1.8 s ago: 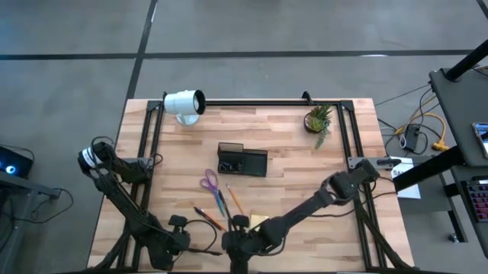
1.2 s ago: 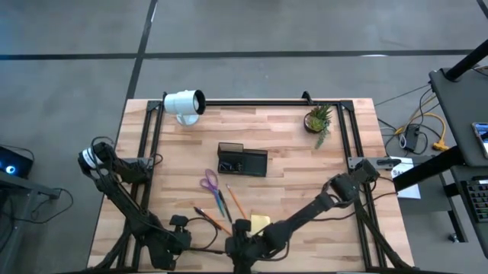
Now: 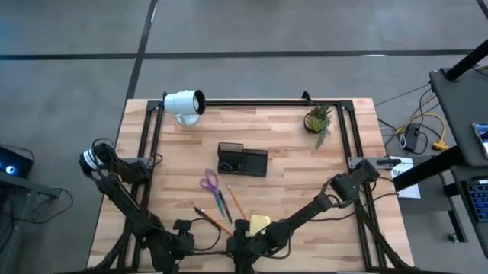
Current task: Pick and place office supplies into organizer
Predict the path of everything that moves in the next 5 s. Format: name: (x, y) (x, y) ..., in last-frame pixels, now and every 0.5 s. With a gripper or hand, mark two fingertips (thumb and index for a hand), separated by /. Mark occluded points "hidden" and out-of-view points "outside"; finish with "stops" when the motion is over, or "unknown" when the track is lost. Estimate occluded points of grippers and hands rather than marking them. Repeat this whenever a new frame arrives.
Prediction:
black pen: (213, 253) (214, 251) (215, 251) (217, 248) (217, 246) (217, 245) (218, 245) (220, 245) (220, 245) (220, 244) hidden
person's hand: outside outside (31, 156)/(23, 149) (48, 63)/(52, 58) outside outside outside outside outside outside outside
robot's left gripper: (193, 257)/(192, 257) (194, 253)/(194, 253) (196, 258)/(196, 259) (199, 256)/(199, 256) (200, 244)/(200, 248) (201, 243)/(200, 246) (201, 244)/(201, 244) (203, 246)/(203, 246) (203, 246)/(203, 246) (201, 243)/(201, 243) (193, 219)/(193, 219)
robot's right gripper: (227, 256)/(227, 244) (228, 256)/(228, 246) (229, 256)/(229, 246) (229, 256)/(229, 246) (229, 256)/(229, 246) (229, 256)/(229, 246) (232, 255)/(232, 244) (230, 249)/(231, 239) (230, 246)/(231, 243) (231, 240)/(231, 238) (246, 202)/(246, 200)

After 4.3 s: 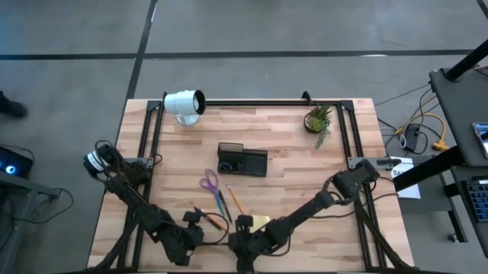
person's hand: outside outside outside outside outside (224, 4)/(230, 9) (261, 5)/(266, 11) (322, 8)/(326, 14) (384, 11)/(387, 17) (367, 8)/(364, 14) (368, 7)/(365, 13)
robot's left gripper: (202, 246)/(202, 246) (196, 226)/(196, 226) (191, 204)/(191, 204) (189, 202)/(189, 202) (189, 200)/(189, 200) (191, 195)/(191, 195) (190, 195)/(190, 195) (189, 195)/(189, 195) (188, 195)/(188, 195) (188, 193)/(188, 193) (190, 191)/(190, 191)
robot's right gripper: (230, 244)/(230, 242) (237, 224)/(237, 222) (248, 167)/(249, 165) (248, 150)/(249, 149) (248, 154)/(249, 152) (245, 152)/(247, 148) (246, 180)/(249, 172) (237, 201)/(243, 194) (233, 200)/(238, 194) (236, 199)/(238, 195) (238, 197)/(239, 196)

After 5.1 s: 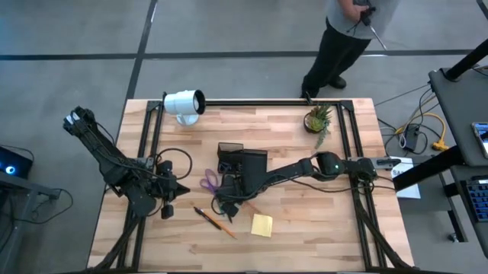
yellow sticky note pad: (262, 225) (262, 225) (262, 225) (262, 225) hidden hidden hidden (281, 232) stops
person's hand: (368, 7)/(365, 13) (371, 7)/(367, 13) (370, 6)/(367, 12) (372, 6)/(369, 12) (373, 6)/(370, 12) (374, 5)/(370, 11) (376, 5)/(372, 11) (380, 5)/(376, 11) (384, 6)/(380, 12) (388, 7)/(384, 13) (397, 10)/(393, 17)
robot's right gripper: (237, 197)/(238, 197) (232, 194)/(232, 194) (236, 192)/(236, 191) (254, 215)/(254, 215) (257, 217)/(257, 217) (263, 228)/(263, 228) (268, 235)/(268, 235) (282, 238)/(282, 238) (291, 240)/(291, 240) (287, 233)/(287, 233) (287, 233)/(287, 233)

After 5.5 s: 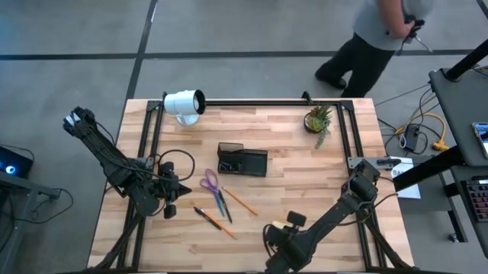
person's hand: (414, 23)/(410, 30) (425, 32)/(422, 39) (449, 28)/(445, 35) (475, 21)/(470, 27) outside outside outside outside outside outside outside
robot's right gripper: (284, 236)/(285, 234) (284, 239)/(286, 230) (275, 242)/(275, 229) (266, 231)/(268, 219) (259, 225)/(260, 220) (256, 213)/(256, 213) stops

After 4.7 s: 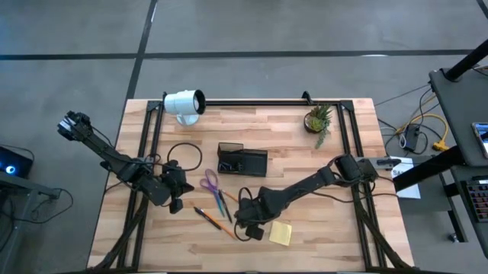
robot's left gripper: (194, 189)/(194, 189) (194, 190)/(194, 190) (197, 191)/(197, 191) (202, 184)/(202, 189) (219, 191)/(217, 198) (220, 194)/(218, 201) (220, 195)/(218, 202) (220, 194)/(218, 201) (221, 191)/(219, 198) (220, 191)/(217, 197) (217, 192)/(215, 198)

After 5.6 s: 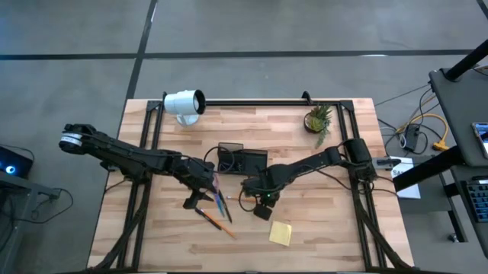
orange pencil: (247, 199) (248, 201) (248, 202) (250, 188) hidden hidden hidden hidden hidden hidden (239, 165)
robot's left gripper: (217, 192)/(214, 198) (217, 192)/(215, 198) (218, 191)/(216, 198) (218, 191)/(216, 198) (225, 186)/(222, 192) (241, 183)/(238, 189) (243, 178)/(240, 184) (242, 176)/(240, 181) (240, 179)/(240, 180) (235, 167)/(235, 167) (215, 140)/(215, 140)
robot's right gripper: (268, 205)/(268, 205) (269, 203)/(269, 203) (270, 201)/(270, 200) (269, 202)/(269, 202) (269, 201)/(269, 200) (269, 200)/(269, 200) (269, 201)/(269, 201) (269, 201)/(269, 201) (269, 201)/(269, 201) (277, 207)/(277, 207) (279, 205)/(279, 205)

